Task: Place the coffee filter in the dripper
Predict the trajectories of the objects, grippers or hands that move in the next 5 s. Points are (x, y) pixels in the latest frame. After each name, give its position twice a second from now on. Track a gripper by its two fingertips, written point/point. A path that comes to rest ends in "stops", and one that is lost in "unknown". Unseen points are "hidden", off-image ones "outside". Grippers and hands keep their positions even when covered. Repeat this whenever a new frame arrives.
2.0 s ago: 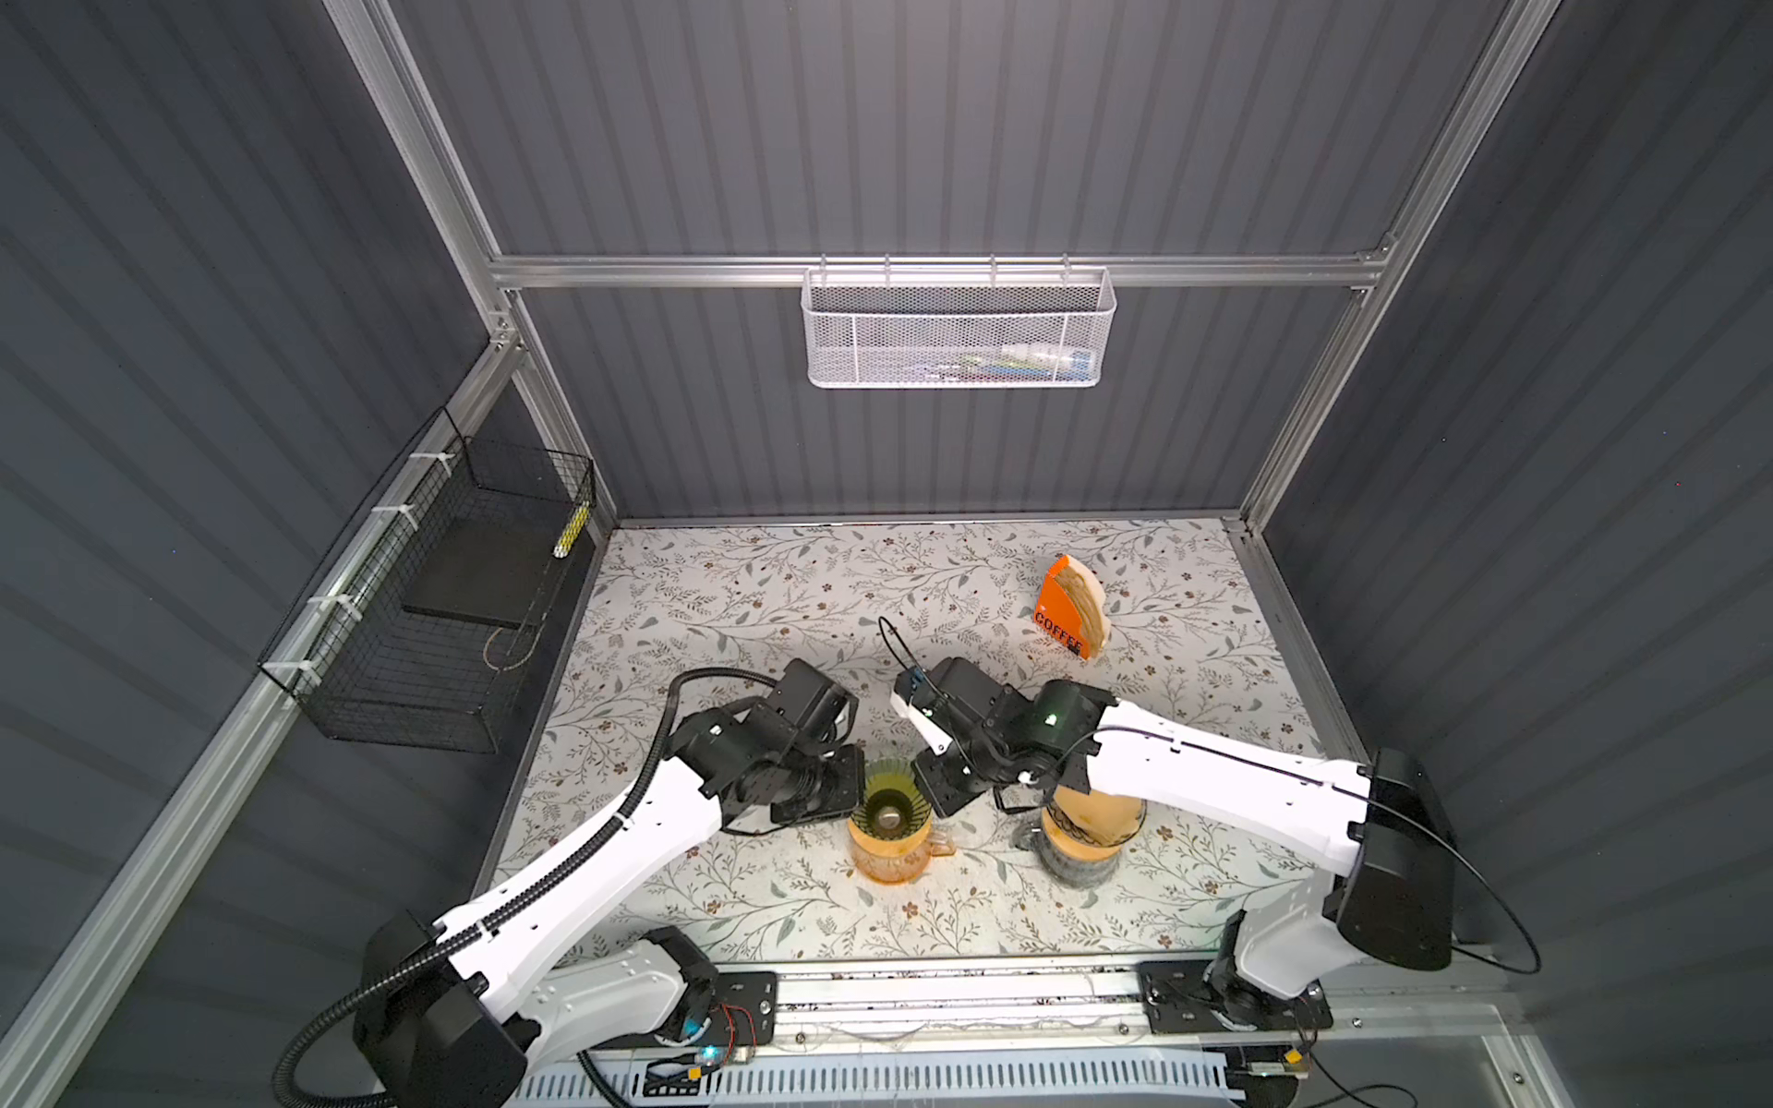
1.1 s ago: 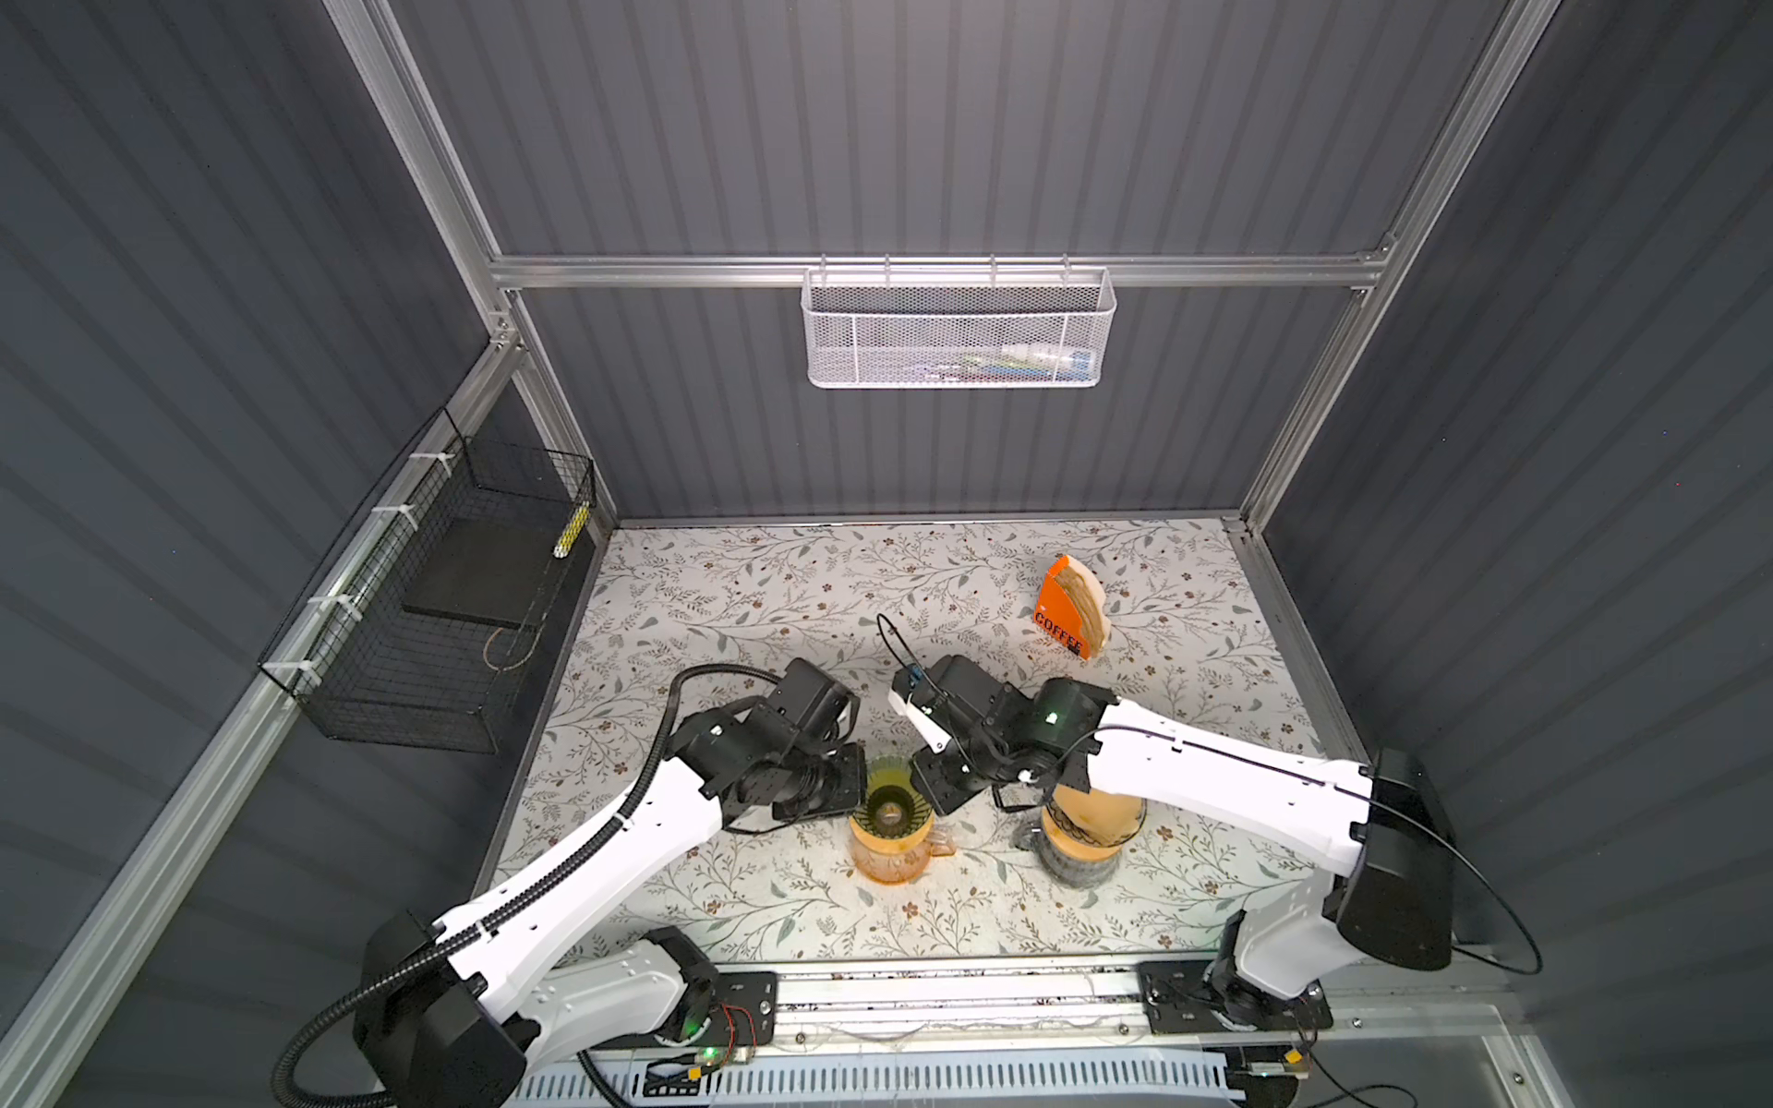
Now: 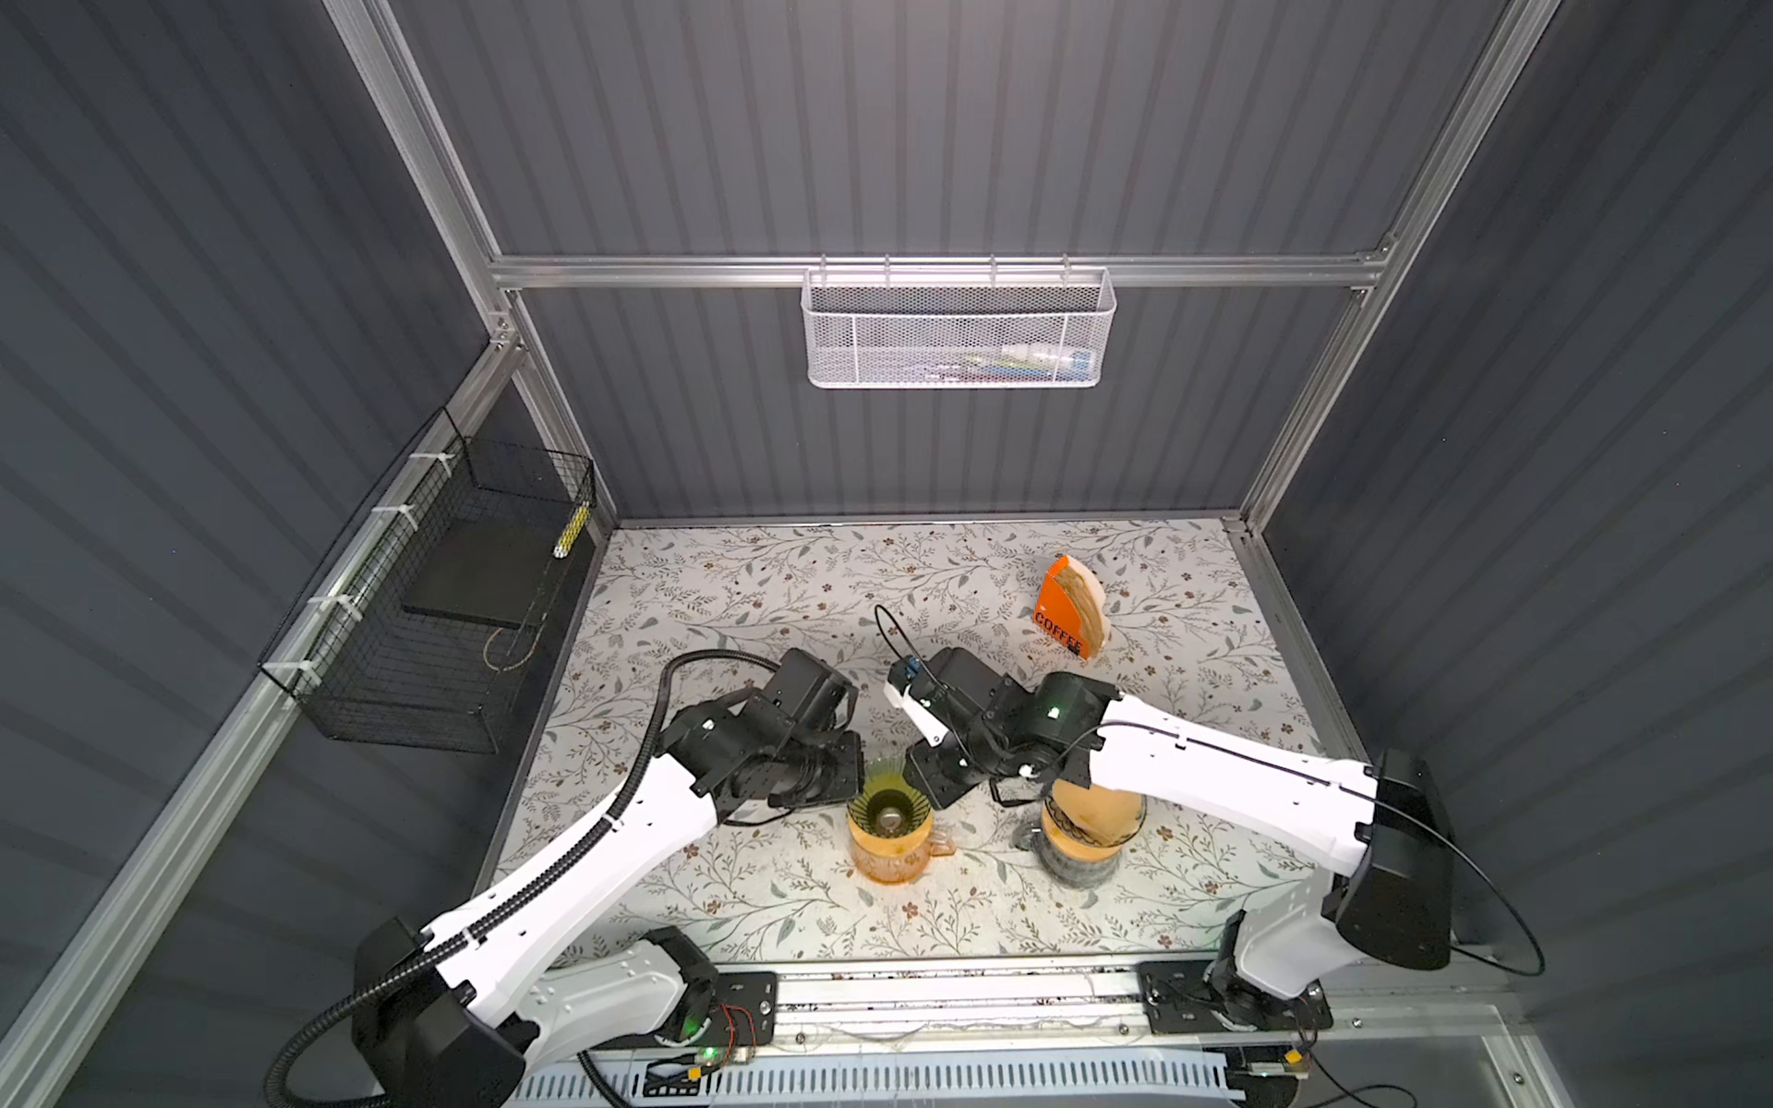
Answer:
robot's left gripper: (850, 782)/(862, 780) (848, 724)/(864, 722) (923, 643)/(937, 641) (932, 602)/(944, 599) (921, 592)/(931, 587) stops
robot's right gripper: (904, 775)/(918, 765) (930, 725)/(945, 717) (1061, 657)/(1077, 655) (1110, 641)/(1123, 642) (1121, 630)/(1130, 631) (1109, 628)/(1123, 629) stops

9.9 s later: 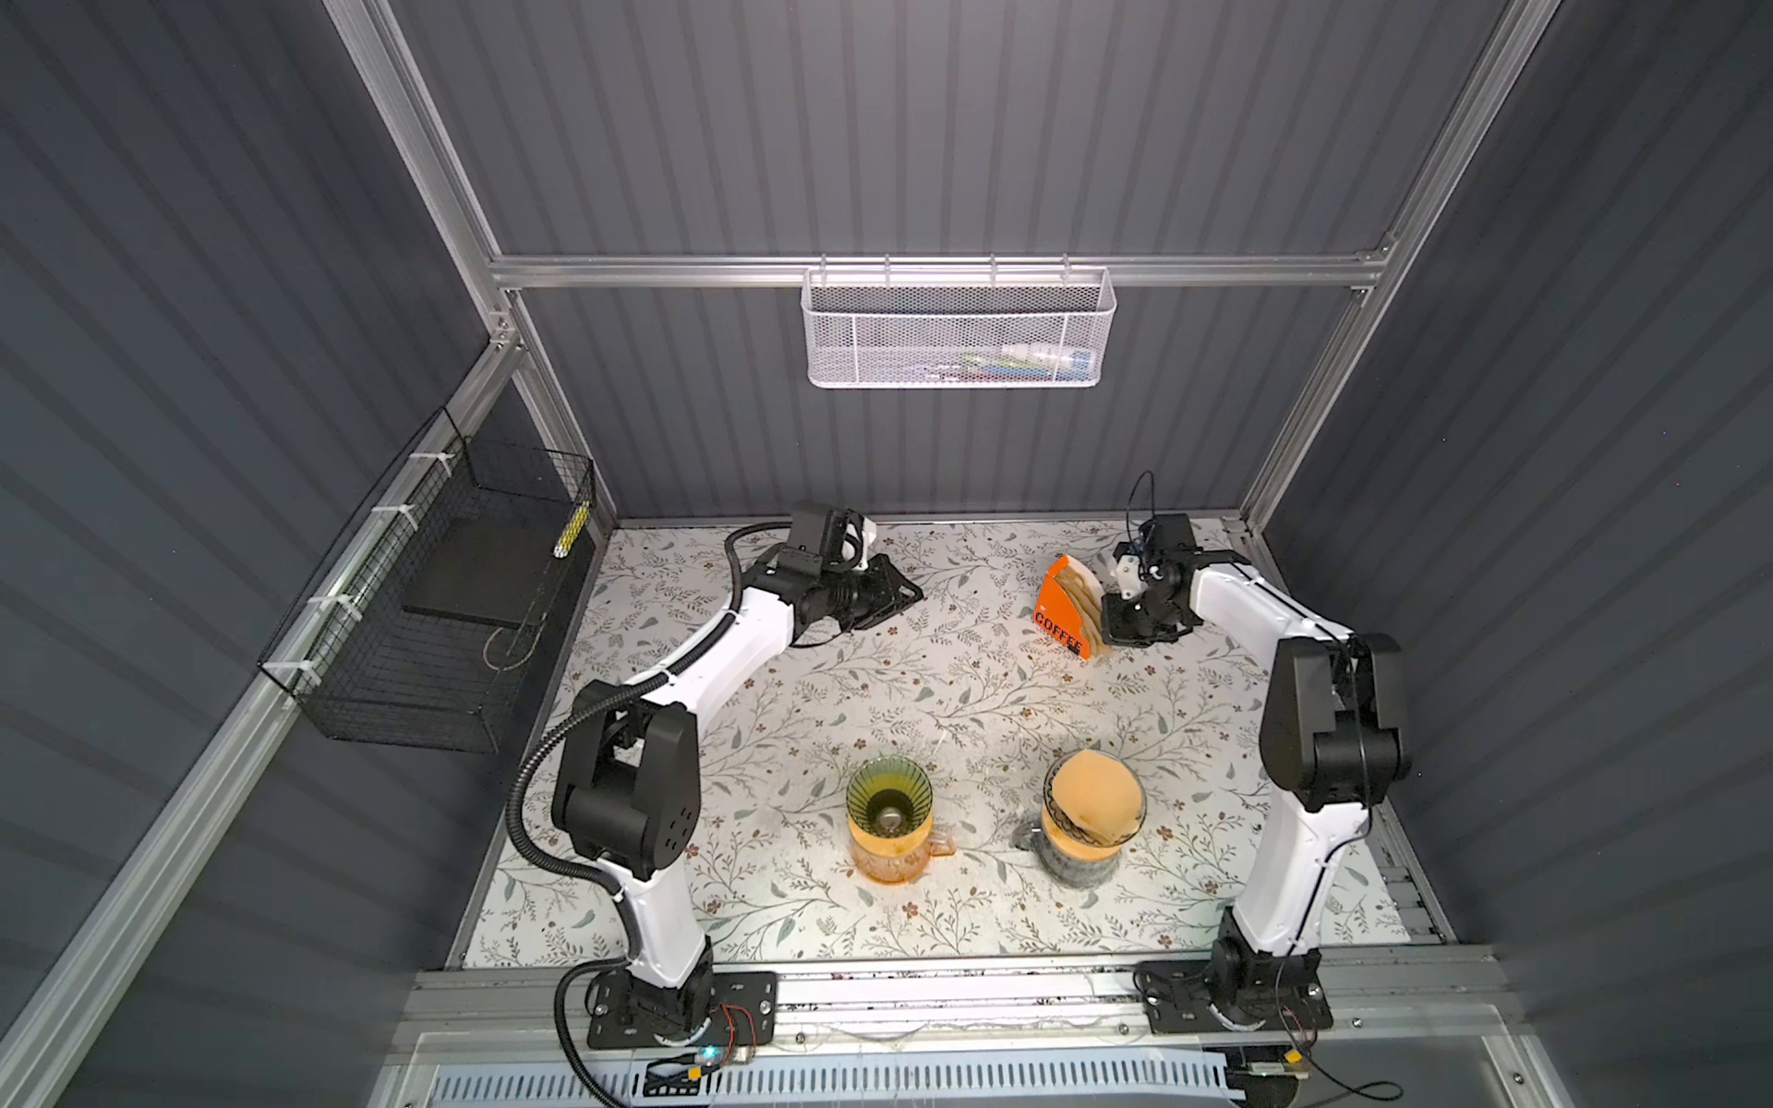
brown paper coffee filter: (1083, 607) (1089, 609) (1094, 612) (1100, 604) (1048, 608) (985, 646) (924, 709) (886, 758) (871, 781) (878, 787) (891, 783)
robot's left gripper: (912, 600)/(921, 594) (910, 599)/(919, 593) (909, 599)/(919, 593) (899, 604)/(909, 598) (866, 618)/(878, 613) (815, 664)/(829, 659) (771, 710)/(786, 705) (781, 738)/(797, 734) (809, 765)/(823, 761) (823, 769)/(836, 765) (852, 767)/(865, 765)
robot's right gripper: (1109, 633)/(1109, 633) (1117, 639)/(1118, 639) (1125, 633)/(1125, 633) (1113, 634)/(1113, 634) (1068, 636)/(1068, 636) (1015, 676)/(1016, 675) (961, 747)/(961, 747) (914, 803)/(914, 802) (892, 809)/(893, 809) stops

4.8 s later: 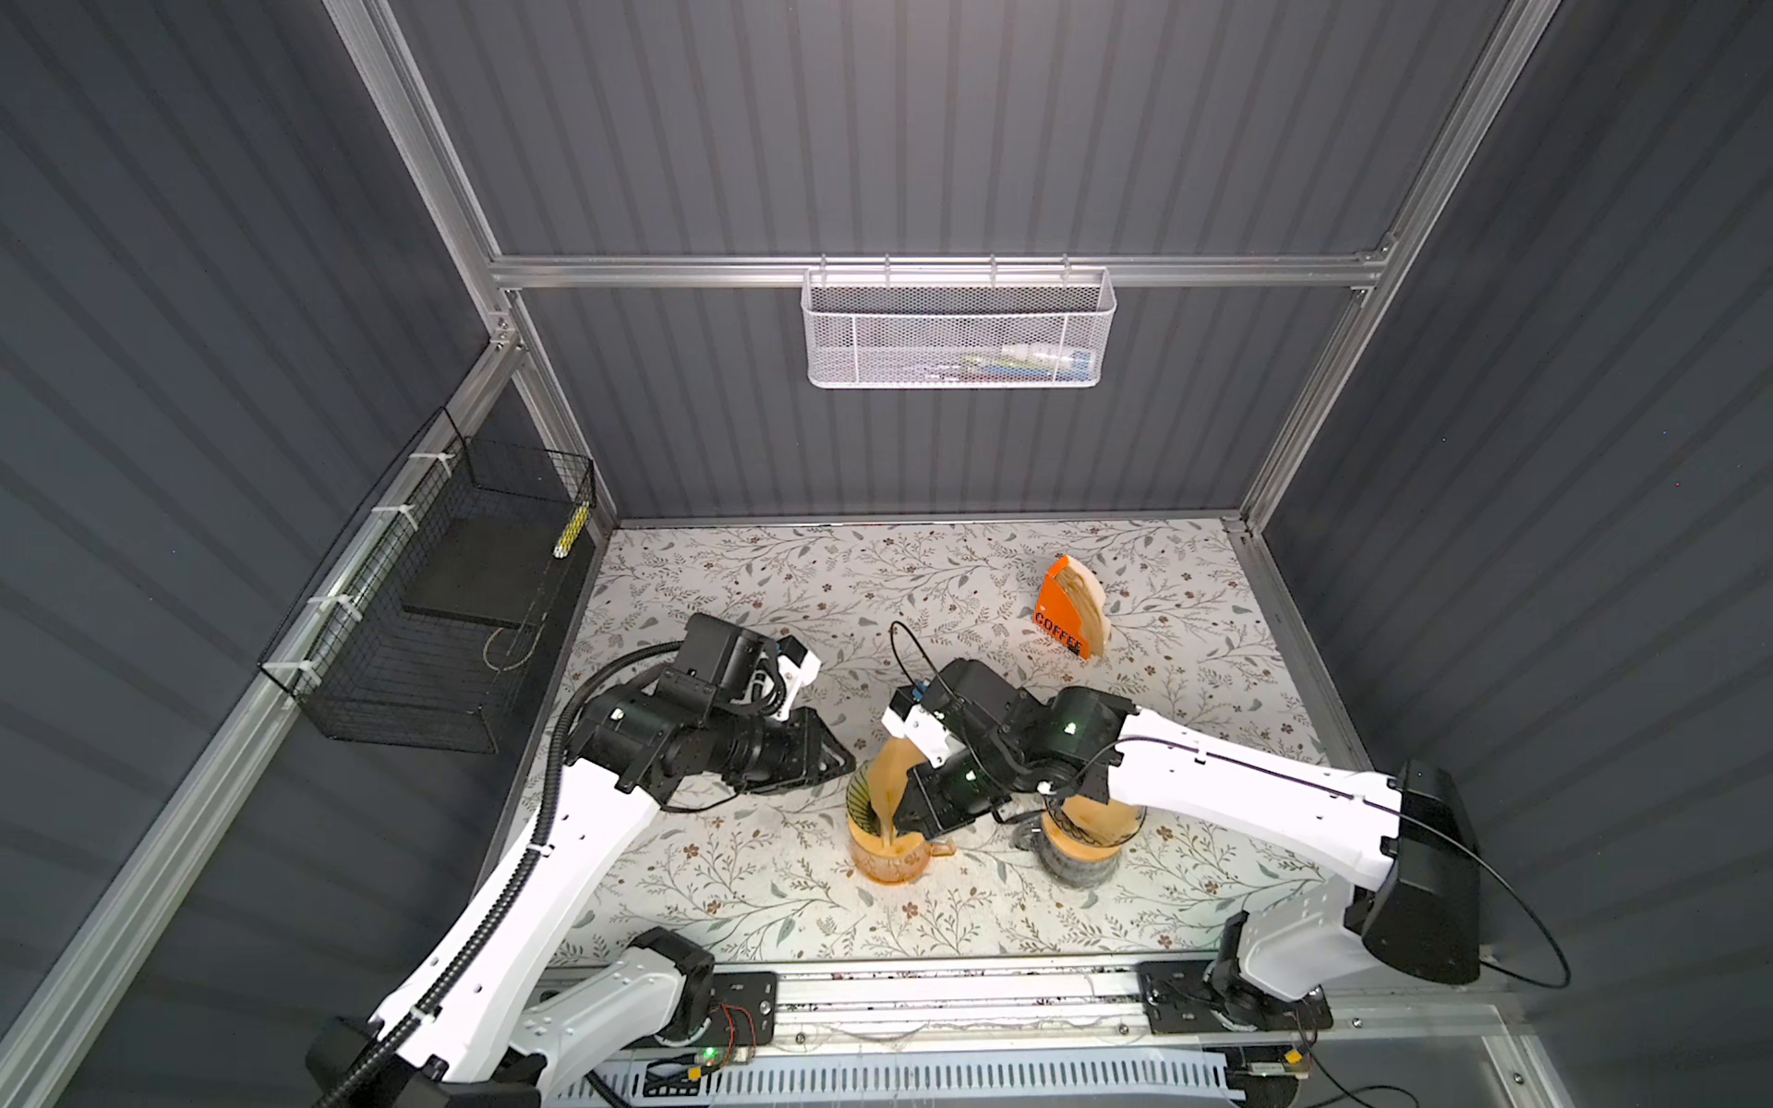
robot's right gripper: (894, 819)/(895, 818) (898, 807)/(898, 807) (900, 806)/(902, 805) (907, 795)/(919, 790) (913, 772)/(918, 770) (904, 777)/(908, 775) (906, 782)/(910, 780) stops

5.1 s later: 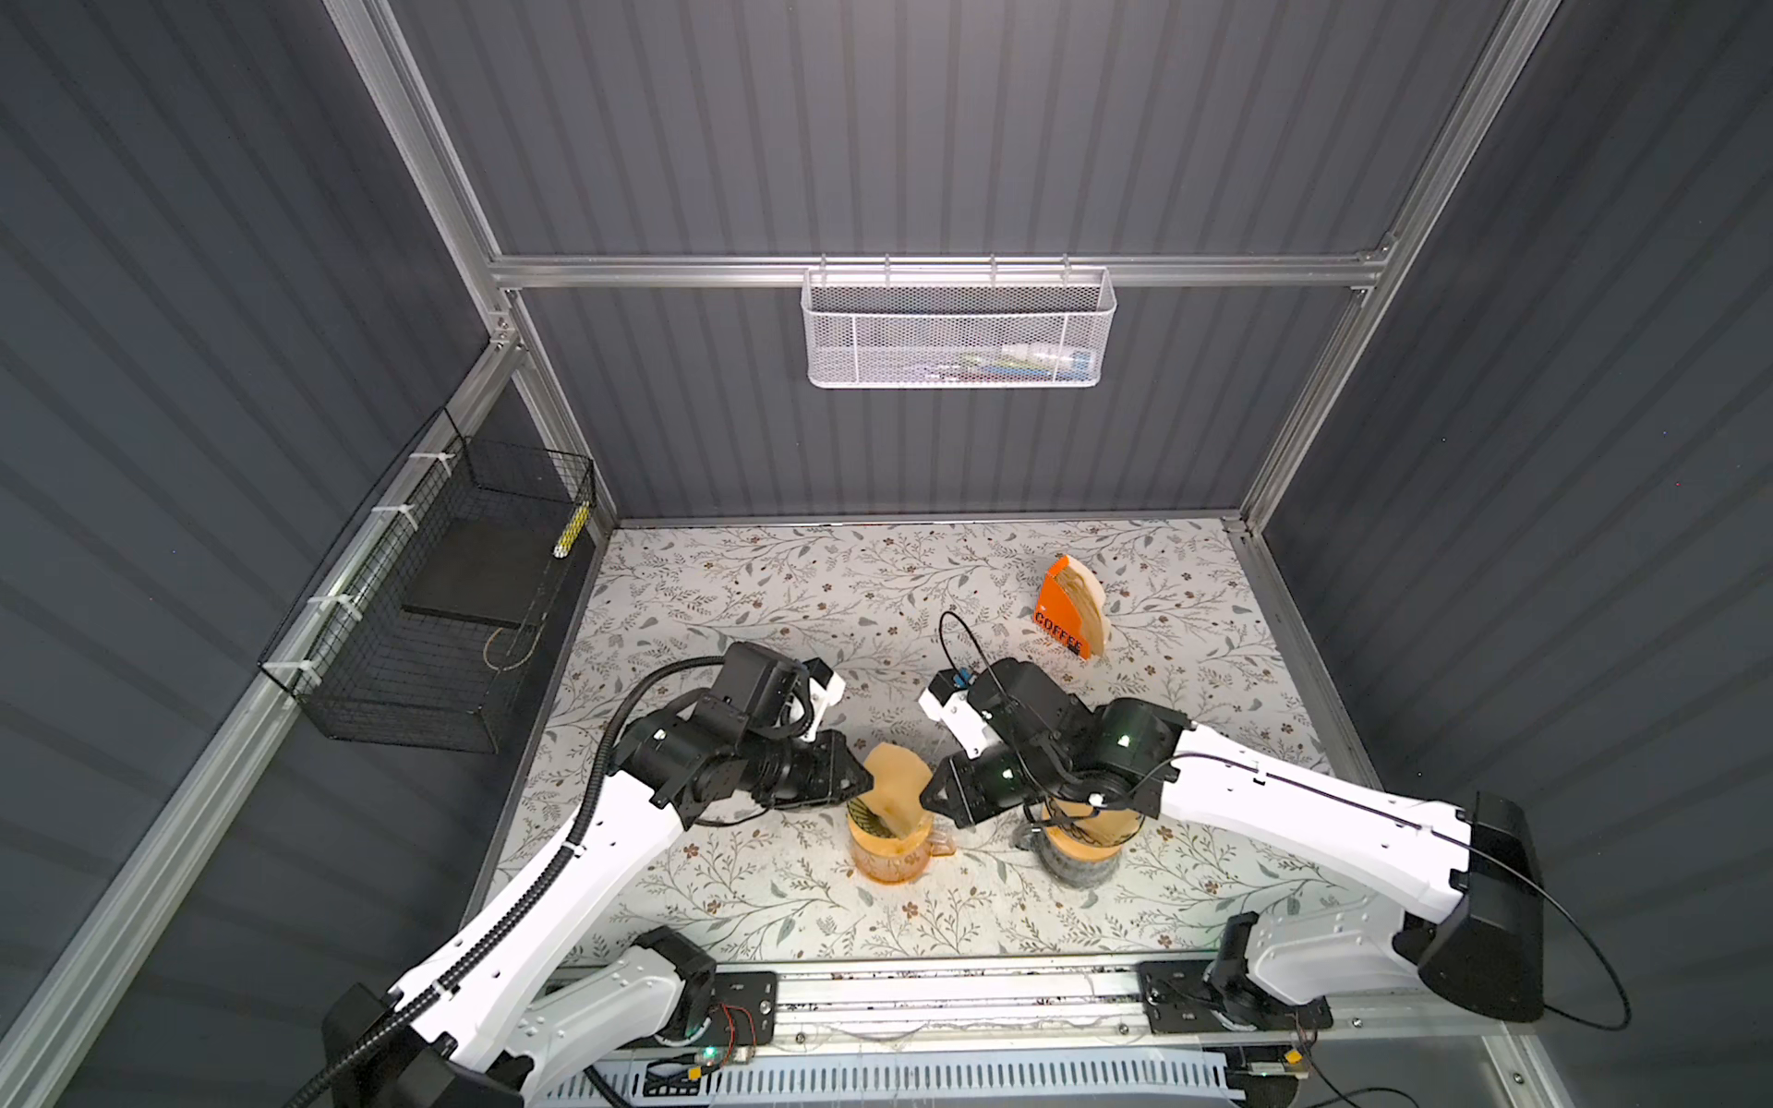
robot's right gripper: (920, 796)/(924, 795) (915, 797)/(919, 796) (912, 800)/(916, 799) (905, 797)/(908, 796) (904, 796)/(908, 795) (903, 770)/(907, 768) (905, 756)/(908, 755) (905, 761)/(909, 760) (905, 766)/(908, 765) (907, 760)/(910, 759) (914, 782)/(917, 781)

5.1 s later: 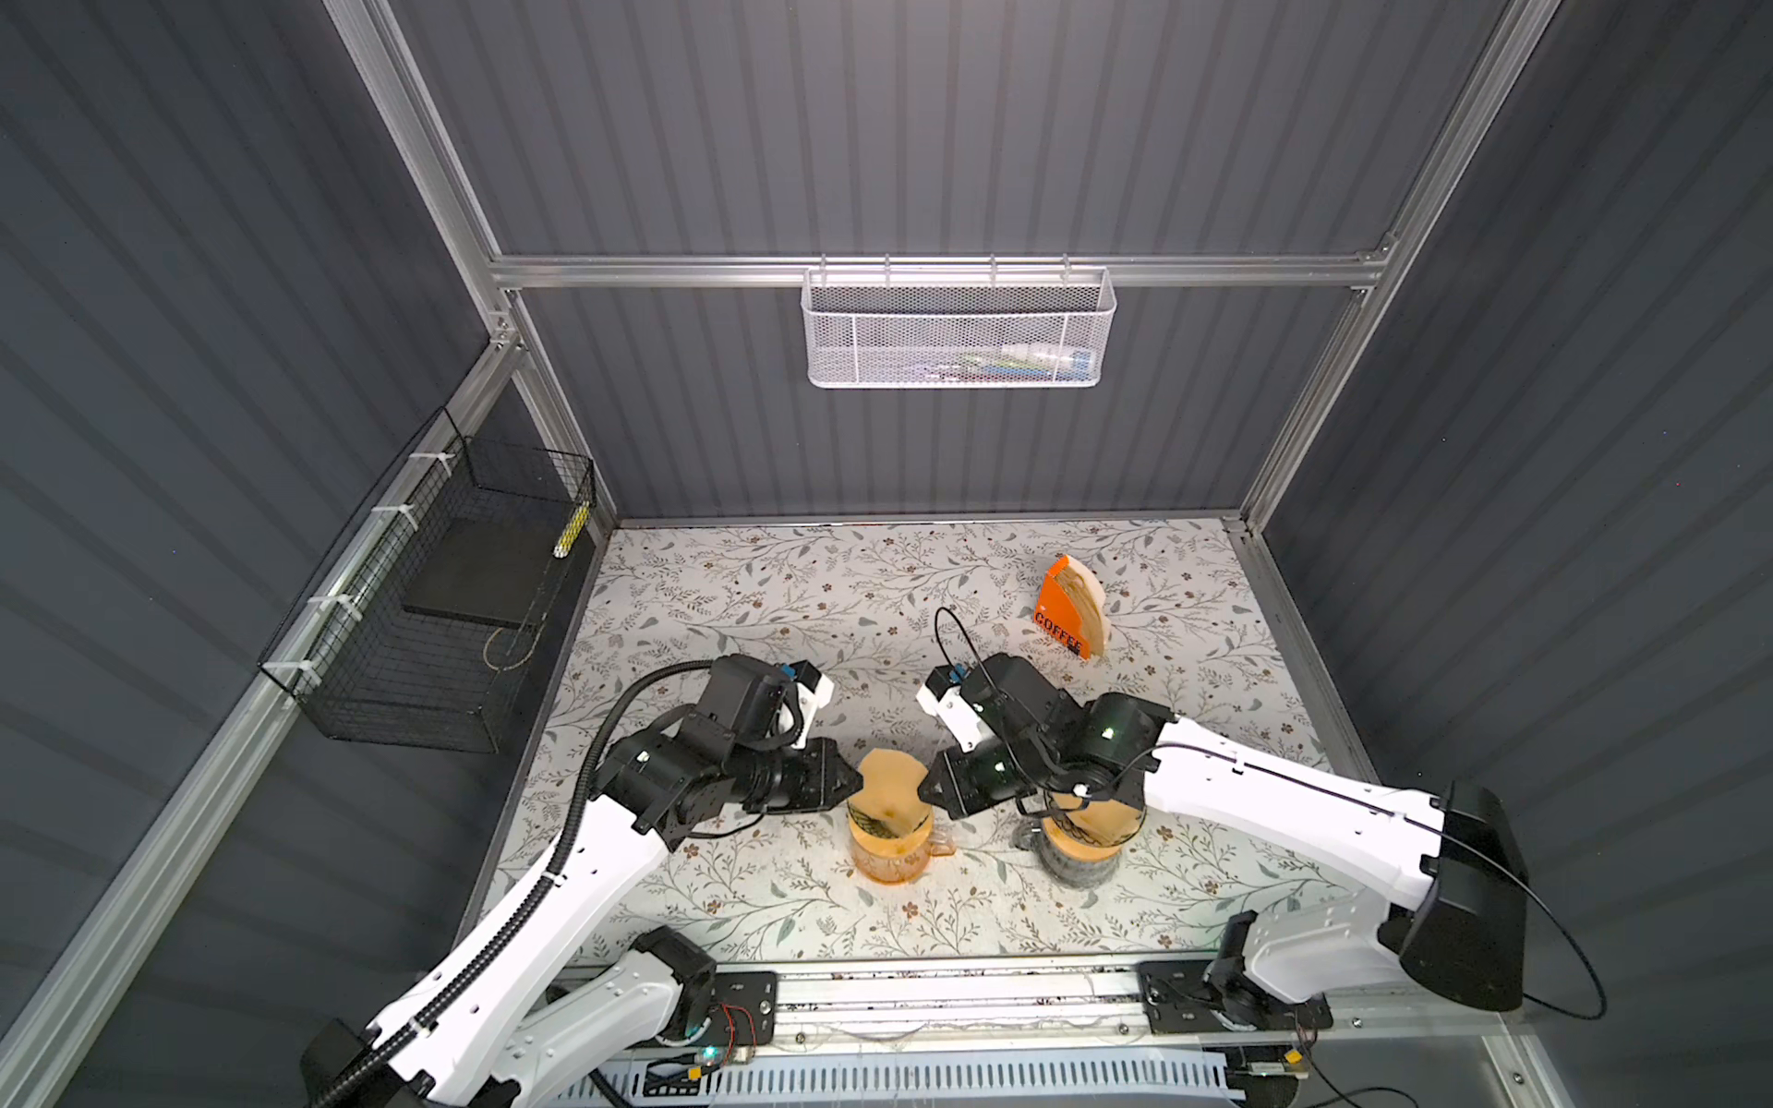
robot's left gripper: (854, 785)/(861, 784) (851, 801)/(858, 800) (850, 802)/(857, 801) (849, 799)/(856, 798) (850, 789)/(857, 788) (834, 744)/(848, 743) (780, 655)/(850, 641) (675, 621)/(744, 595) (633, 676)/(696, 647) (645, 703)/(707, 679) (677, 687)/(740, 675)
robot's right gripper: (918, 789)/(921, 788) (921, 792)/(924, 791) (919, 794)/(922, 793) (920, 792)/(923, 791) (920, 785)/(924, 784) (933, 757)/(961, 748) (1071, 648)/(1134, 649) (1169, 638)/(1235, 661) (1205, 654)/(1269, 683) (1200, 671)/(1265, 697) (1161, 654)/(1228, 662)

